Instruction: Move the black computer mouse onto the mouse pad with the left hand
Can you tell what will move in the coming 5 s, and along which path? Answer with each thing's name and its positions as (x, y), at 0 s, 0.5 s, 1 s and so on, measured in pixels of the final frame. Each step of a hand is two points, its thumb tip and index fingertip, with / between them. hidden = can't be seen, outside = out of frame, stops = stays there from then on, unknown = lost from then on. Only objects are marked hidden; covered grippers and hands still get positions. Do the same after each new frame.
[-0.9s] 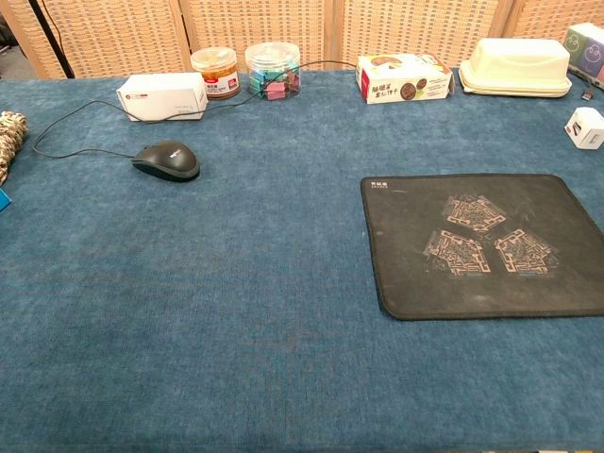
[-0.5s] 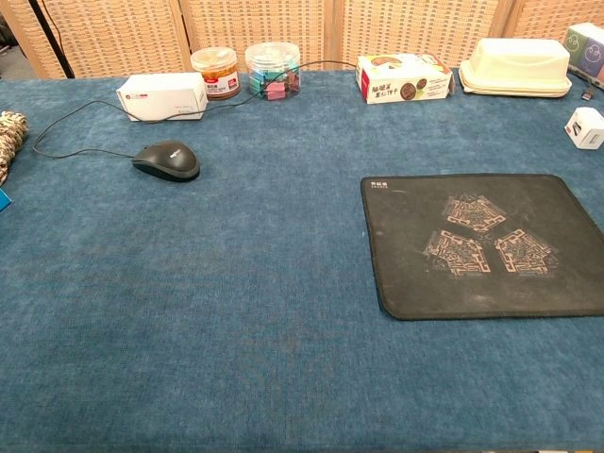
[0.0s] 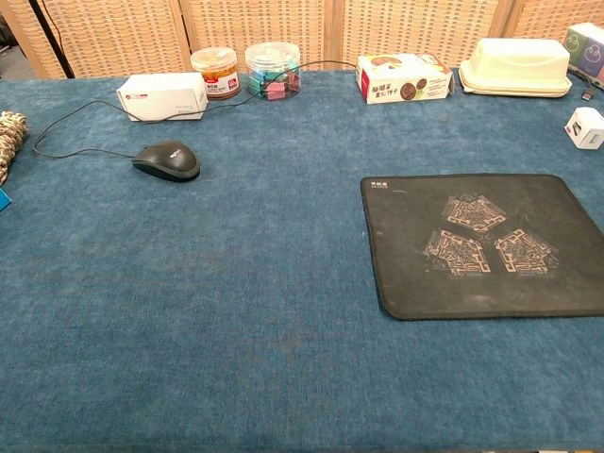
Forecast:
black computer mouse: (167, 160) (167, 160) (167, 161) (166, 162) (169, 159) (222, 151) (347, 168) (437, 193) (475, 216) (485, 228) (485, 228)
five-fingered robot hand: outside (26, 119)/(91, 45) (132, 159)/(181, 84) (142, 176)/(179, 123) (152, 181)/(180, 142) (204, 172)/(233, 132) (321, 188)/(365, 147) (402, 210)/(456, 172) (437, 219)/(539, 165) (456, 198)/(585, 114) (378, 124)/(483, 13)

